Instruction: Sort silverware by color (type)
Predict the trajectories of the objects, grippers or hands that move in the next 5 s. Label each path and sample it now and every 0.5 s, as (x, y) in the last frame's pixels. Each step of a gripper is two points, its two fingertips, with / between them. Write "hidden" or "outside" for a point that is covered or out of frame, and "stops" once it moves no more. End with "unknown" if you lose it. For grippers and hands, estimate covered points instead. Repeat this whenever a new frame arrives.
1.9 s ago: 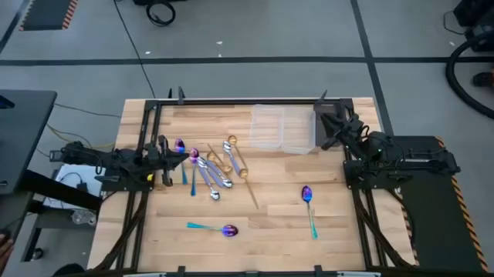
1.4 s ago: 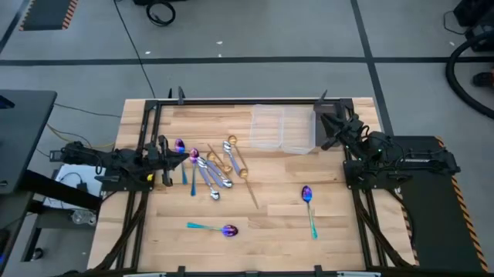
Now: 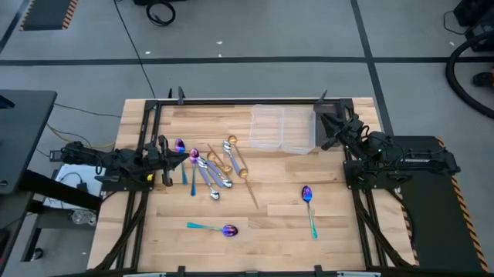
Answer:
robot's left gripper: (189, 154)/(189, 155) (189, 154)/(189, 155) (187, 151)/(188, 152) (184, 161)/(184, 162) (189, 156)/(189, 157) (199, 151)/(200, 156) (203, 153)/(204, 160) (203, 148)/(205, 155) (203, 142)/(205, 149) stops
robot's right gripper: (321, 116)/(323, 114) (321, 116)/(323, 114) (321, 116)/(323, 114) (323, 114)/(325, 112) (325, 116)/(325, 114) (293, 130)/(294, 127) (274, 152)/(275, 149) (286, 171)/(287, 167) (307, 184)/(312, 178) (311, 198)/(317, 192) (309, 207)/(317, 201)

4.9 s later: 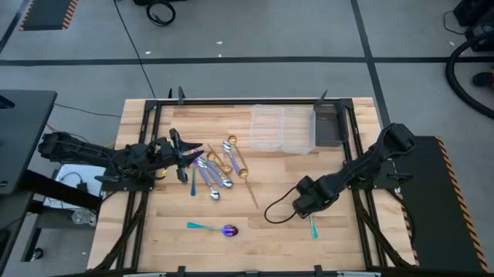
iridescent spoon: (310, 209) (309, 211) (308, 212) (306, 212) (302, 209) (294, 204) (283, 196) (276, 185) (273, 165) (272, 144) (270, 123)
robot's left gripper: (203, 144)/(204, 151) (203, 146)/(205, 152) (206, 156)/(207, 163) (206, 159)/(206, 165) (206, 159)/(206, 165) (206, 163)/(206, 169) (205, 171)/(205, 176) (205, 173)/(204, 179) (204, 163)/(205, 169) (203, 148)/(205, 155) (201, 138)/(204, 144)
robot's right gripper: (309, 206)/(317, 200) (306, 212)/(314, 206) (306, 214)/(309, 212) (306, 213)/(306, 212) (300, 210)/(300, 210) (292, 203)/(292, 203) (278, 194)/(279, 194) (271, 182)/(271, 182) (263, 163)/(263, 163) (259, 134)/(259, 134) (267, 120)/(268, 120)

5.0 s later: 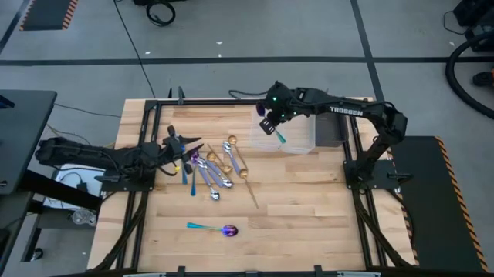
iridescent spoon: (270, 123) (282, 125) (295, 126) stops
robot's left gripper: (201, 138)/(204, 144) (201, 137)/(204, 143) (201, 137)/(204, 143) (202, 139)/(204, 145) (202, 142)/(204, 147) (202, 154)/(204, 159) (205, 164)/(207, 170) (207, 179)/(209, 184) (202, 179)/(202, 188) (201, 182)/(201, 190) (205, 184)/(204, 191)
robot's right gripper: (267, 120)/(268, 120) (291, 118)/(291, 118) (296, 123)/(296, 123) (296, 128)/(298, 127) (292, 126)/(296, 123) (272, 118)/(275, 114) (261, 148)/(263, 142) (259, 167)/(260, 161) (265, 174)/(265, 167) stops

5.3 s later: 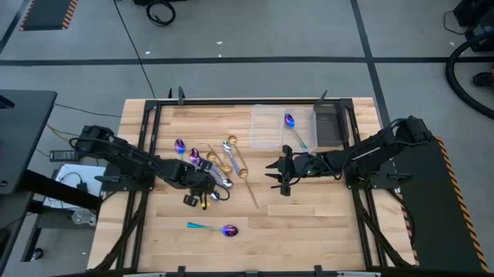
silver spoon with lavender handle: (209, 184) (209, 184) (210, 184) (210, 184) (214, 183) (225, 178) (235, 168) (242, 158) (248, 149) (252, 134) (257, 118)
robot's left gripper: (209, 181)/(207, 188) (211, 180)/(208, 187) (207, 185)/(205, 189) (205, 188)/(204, 190) (212, 189)/(212, 192) (224, 187)/(224, 189) (234, 178)/(235, 180) (243, 168)/(243, 170) (251, 152)/(252, 154) (254, 130)/(255, 132) (260, 118)/(262, 120)
robot's right gripper: (265, 174)/(265, 168) (264, 174)/(265, 168) (265, 175)/(265, 169) (266, 173)/(267, 167) (268, 166)/(269, 160) (269, 156)/(270, 150) (269, 152)/(270, 146) (273, 150)/(275, 144) (281, 149)/(283, 144) (282, 152)/(284, 148) (284, 156)/(287, 151)

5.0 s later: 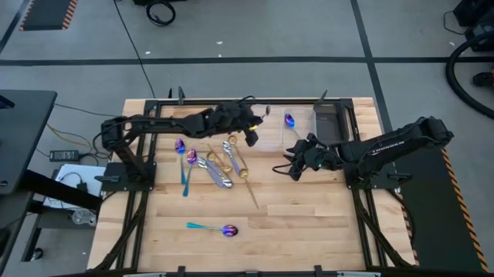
silver spoon with lavender handle: (257, 118) (263, 116) (266, 122) (267, 128) stops
robot's left gripper: (260, 118)/(262, 120) (263, 119)/(264, 120) (261, 127)/(263, 128) (258, 128)/(262, 133) (254, 137)/(256, 145) (243, 156)/(243, 165) (235, 168)/(235, 177) (225, 171)/(225, 180) (205, 169)/(208, 176) (195, 169)/(199, 176) (189, 168)/(195, 173)

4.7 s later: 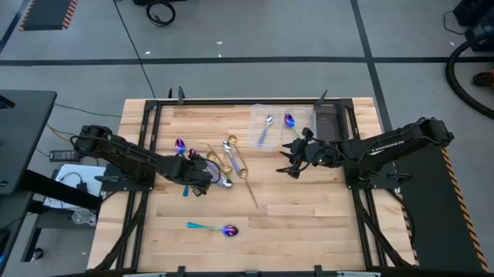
iridescent spoon: (189, 172) (189, 172) (189, 172) (189, 172) (191, 175) (202, 160) (210, 154) (225, 153) (238, 152) (243, 149) (248, 149)
silver spoon with lavender handle: (211, 172) (211, 172) (211, 172) (212, 174) (219, 185) stops
robot's left gripper: (192, 170)/(197, 176) (188, 166)/(193, 170) (186, 169)/(191, 172) (188, 172)/(190, 173) (193, 172)/(194, 173) (205, 159)/(206, 159) (217, 153)/(217, 154) (229, 152)/(229, 153) (244, 152)/(244, 152) (252, 148)/(253, 149) (259, 146)/(259, 147)
robot's right gripper: (280, 152)/(282, 146) (279, 153)/(281, 147) (278, 154)/(280, 149) (278, 155)/(280, 149) (278, 156)/(280, 150) (277, 159)/(279, 154) (279, 165)/(281, 160) (278, 165)/(281, 160) (274, 162)/(275, 156) (268, 162)/(270, 152) (260, 159)/(262, 149)

